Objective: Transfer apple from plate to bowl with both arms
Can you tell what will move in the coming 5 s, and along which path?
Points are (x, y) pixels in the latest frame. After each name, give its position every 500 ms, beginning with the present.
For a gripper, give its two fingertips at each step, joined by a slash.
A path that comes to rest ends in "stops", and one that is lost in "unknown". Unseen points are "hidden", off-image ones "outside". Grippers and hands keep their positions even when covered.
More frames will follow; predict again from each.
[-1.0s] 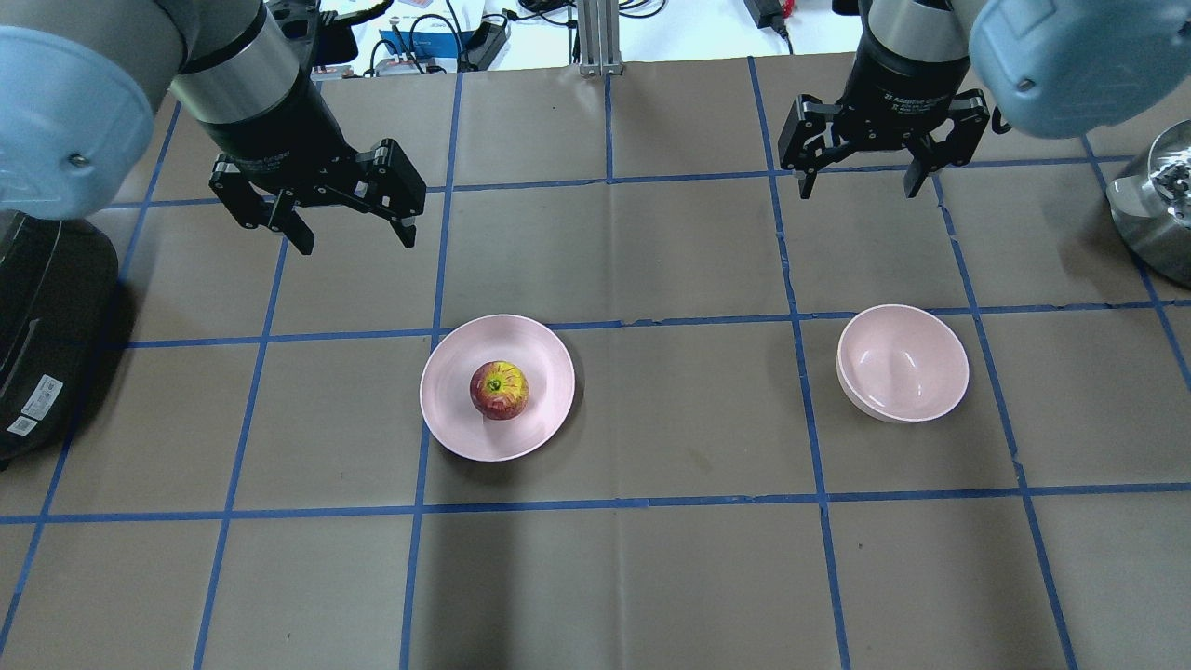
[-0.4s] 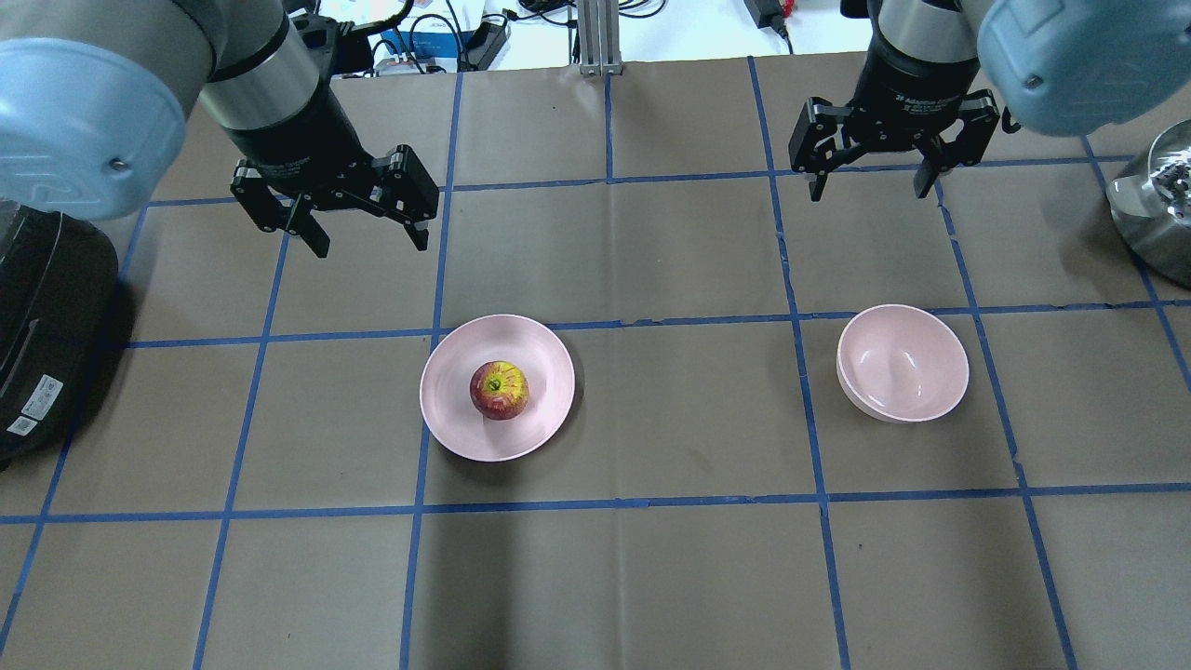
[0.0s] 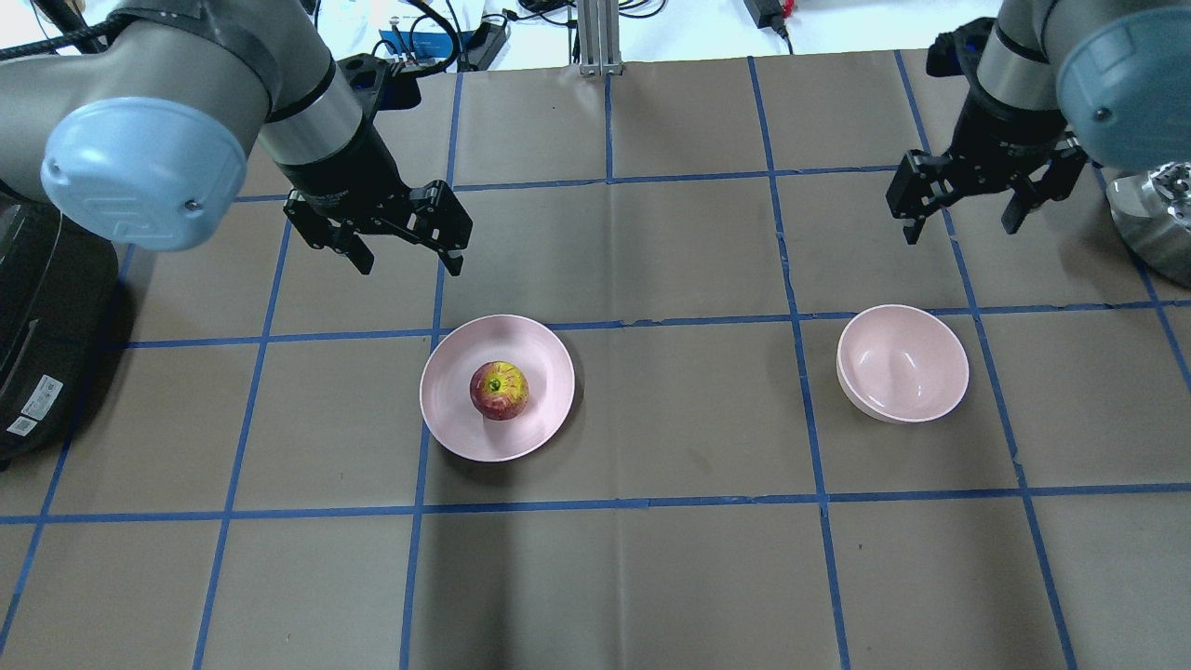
red apple: (499, 389) (499, 389) (499, 389) (499, 389) (498, 386) (490, 338) (507, 315) (576, 324) (655, 338) (724, 344) (741, 356)
pink bowl: (903, 363) (903, 363) (903, 363) (898, 356) (863, 324) (770, 327) (738, 346) stops
robot's left gripper: (376, 268)/(457, 268) (459, 331)/(528, 346) (466, 376)/(523, 411) (484, 372)/(529, 414) (491, 371)/(525, 407) (478, 324)/(521, 354) (478, 305)/(538, 312) (527, 336)/(589, 323) (630, 346)/(686, 327) (706, 352)/(758, 331) (702, 361)/(756, 344)
robot's right gripper: (910, 234)/(1002, 227) (947, 319)/(1025, 313) (933, 363)/(996, 359) (956, 362)/(961, 362) (915, 326)/(919, 327) (823, 331)/(827, 331) (789, 347)/(793, 347) (799, 316)/(836, 318) (884, 202)/(975, 202) (911, 186)/(1008, 183) (915, 193)/(1014, 189)

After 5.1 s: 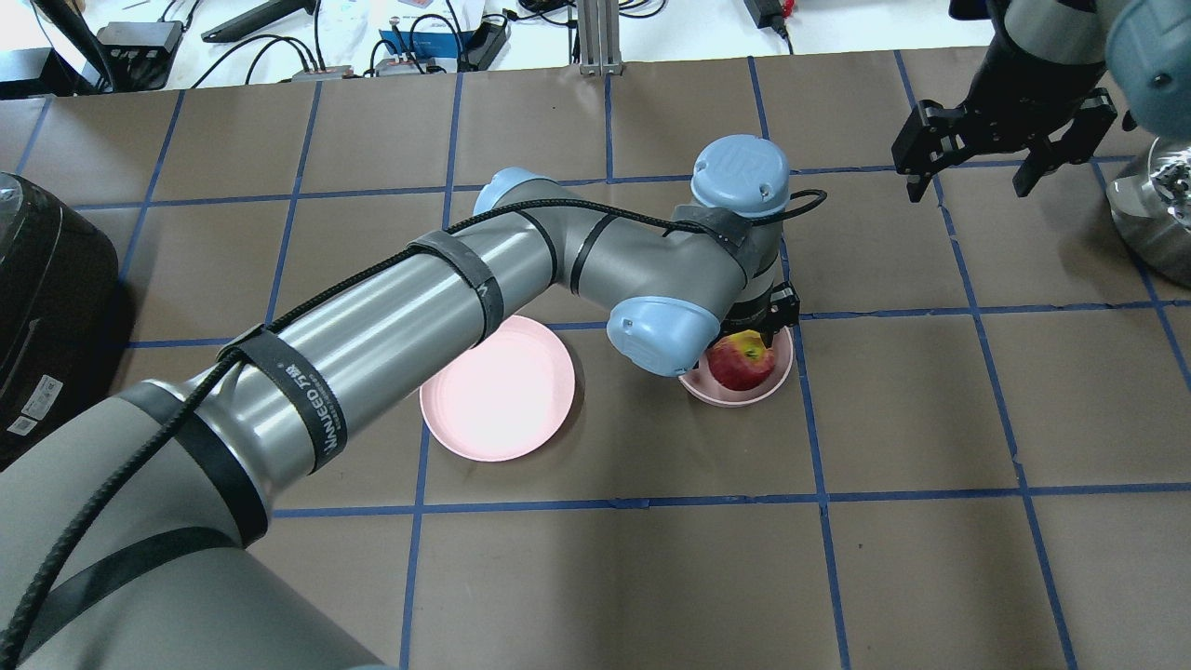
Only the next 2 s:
robot's left gripper: (700, 361)/(758, 344) (680, 326)/(752, 306) (529, 258)/(615, 241) (358, 232)/(453, 226) (318, 230)/(414, 232)
robot's right gripper: (916, 193)/(1015, 190) (921, 195)/(1020, 191) (902, 189)/(1001, 185) (839, 191)/(938, 187) (830, 196)/(928, 195)

